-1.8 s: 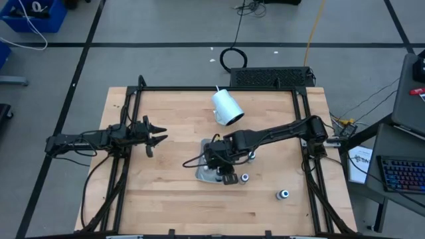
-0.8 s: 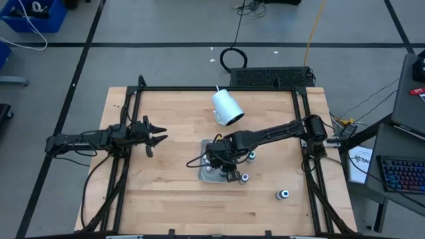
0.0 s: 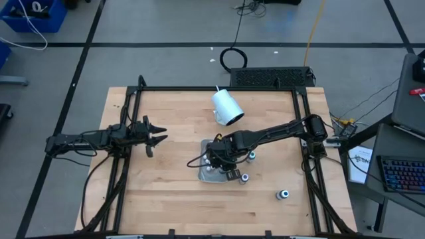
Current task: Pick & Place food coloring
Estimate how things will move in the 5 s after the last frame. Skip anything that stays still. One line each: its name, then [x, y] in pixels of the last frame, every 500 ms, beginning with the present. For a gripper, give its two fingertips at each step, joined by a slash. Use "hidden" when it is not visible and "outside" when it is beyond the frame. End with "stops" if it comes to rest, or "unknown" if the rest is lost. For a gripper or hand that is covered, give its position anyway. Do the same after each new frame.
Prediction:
robot's right gripper: [223, 167]/[221, 162] [223, 170]/[221, 161] [226, 163]/[225, 154] [250, 154]/[252, 145] [249, 158]/[251, 149] stops

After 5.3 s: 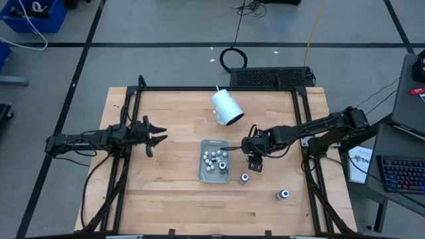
green food coloring bottle: [251, 157] [249, 157] [245, 155] [234, 147] hidden hidden hidden hidden hidden hidden hidden
robot's right gripper: [248, 159]/[250, 151] [248, 158]/[250, 152] [244, 155]/[245, 150] [233, 151]/[233, 145] [218, 172]/[217, 166] [222, 176]/[222, 170] [224, 178]/[223, 173] stops

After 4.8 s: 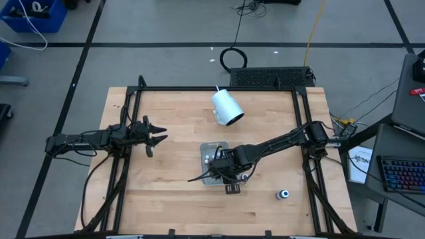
robot's right gripper: [225, 180]/[224, 174] [225, 181]/[224, 174] [224, 183]/[224, 174] [231, 175]/[232, 166] [244, 180]/[246, 170] [244, 181]/[245, 171] [244, 177]/[244, 172] [240, 160]/[241, 154] [224, 166]/[223, 160] [218, 176]/[217, 171] [218, 180]/[217, 175]

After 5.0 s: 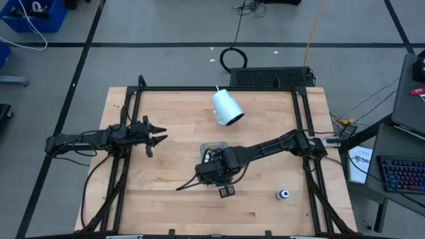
robot's right gripper: [218, 180]/[217, 175] [220, 181]/[219, 176] [220, 183]/[219, 179] [222, 187]/[220, 177] [238, 182]/[241, 172] [269, 193]/[276, 185] [278, 197]/[286, 191] stops

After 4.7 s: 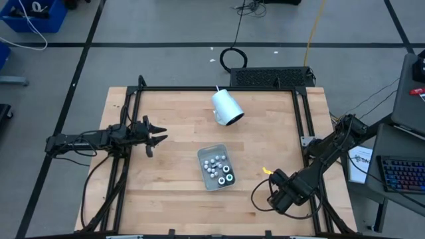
robot's right gripper: [280, 196]/[288, 189] [280, 196]/[288, 189] [280, 197]/[288, 191] [281, 197]/[287, 191] [281, 197]/[284, 193] [255, 182]/[256, 178] [227, 159]/[228, 154] [223, 166]/[222, 161] [222, 167]/[222, 162] [223, 171]/[223, 166] [227, 173]/[227, 168]

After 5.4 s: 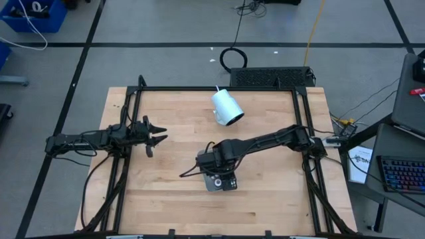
robot's right gripper: [226, 176]/[225, 171] [229, 181]/[229, 173] [225, 178]/[226, 167] [234, 160]/[236, 147] [246, 152]/[249, 141] [253, 152]/[253, 141] [261, 146]/[261, 135] [264, 145]/[265, 134] stops

